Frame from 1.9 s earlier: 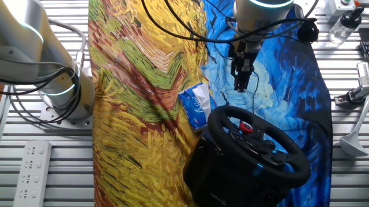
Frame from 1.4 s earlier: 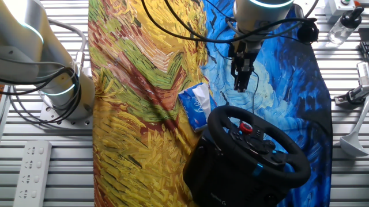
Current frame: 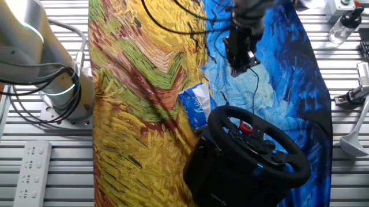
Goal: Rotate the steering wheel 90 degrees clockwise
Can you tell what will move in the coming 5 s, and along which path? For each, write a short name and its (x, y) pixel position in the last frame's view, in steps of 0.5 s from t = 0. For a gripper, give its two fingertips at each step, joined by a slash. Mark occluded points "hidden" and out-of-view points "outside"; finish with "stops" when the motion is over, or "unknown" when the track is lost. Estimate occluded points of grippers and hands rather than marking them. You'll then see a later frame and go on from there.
gripper: (234, 74)/(236, 76) (236, 76)/(236, 76) (236, 76)/(236, 76) (235, 77)/(235, 77) (239, 81)/(239, 81) (247, 88)/(247, 88) (253, 96)/(253, 96) (256, 104)/(256, 104) (270, 116)/(270, 116) (266, 125)/(266, 125) (266, 125)/(266, 125)

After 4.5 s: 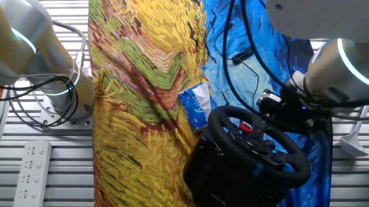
gripper: (266, 125)/(266, 125) (266, 125)/(266, 125) (268, 125)/(268, 125) (266, 125)/(266, 125) (267, 125)/(267, 125) (267, 126)/(267, 126) (267, 126)/(267, 126) (267, 126)/(267, 126) (268, 130)/(268, 130) (272, 148)/(273, 149) (268, 152)/(282, 161)

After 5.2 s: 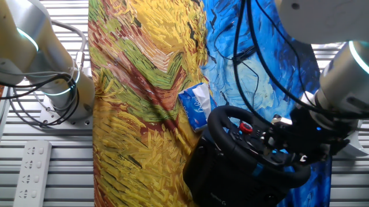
gripper: (268, 152)/(284, 161) (272, 155)/(290, 162) (271, 158)/(288, 160) (265, 158)/(287, 153) (265, 160)/(284, 151) (251, 163)/(267, 155) (253, 166)/(265, 159) (245, 167)/(257, 160) (245, 167)/(257, 159) (244, 166)/(256, 159) (242, 166)/(253, 159)

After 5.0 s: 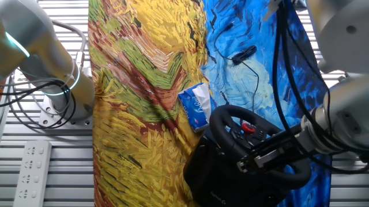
gripper: (242, 166)/(253, 159) (243, 165)/(253, 159) (243, 165)/(253, 159) (242, 165)/(252, 159) (241, 164)/(252, 159) (241, 164)/(252, 159) (240, 162)/(250, 157) (237, 161)/(248, 156) (236, 160)/(246, 156) (234, 159)/(245, 155) (235, 157)/(245, 153)

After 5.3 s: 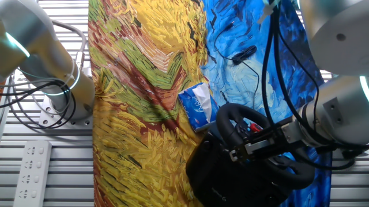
black racing steering wheel: (254, 154) (255, 154) (255, 154) (256, 154) (256, 155) (257, 155) (258, 155) (259, 155) (260, 155) stops

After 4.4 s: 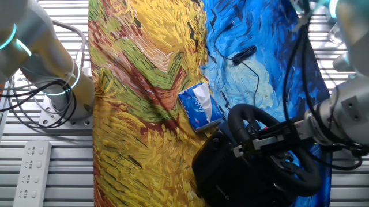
gripper: (238, 152)/(246, 151) (240, 150)/(248, 149) (240, 150)/(248, 149) (240, 149)/(248, 148) (241, 148)/(249, 148) (241, 148)/(249, 147) (242, 148)/(252, 148) (234, 146)/(259, 147) (238, 144)/(257, 146) stops

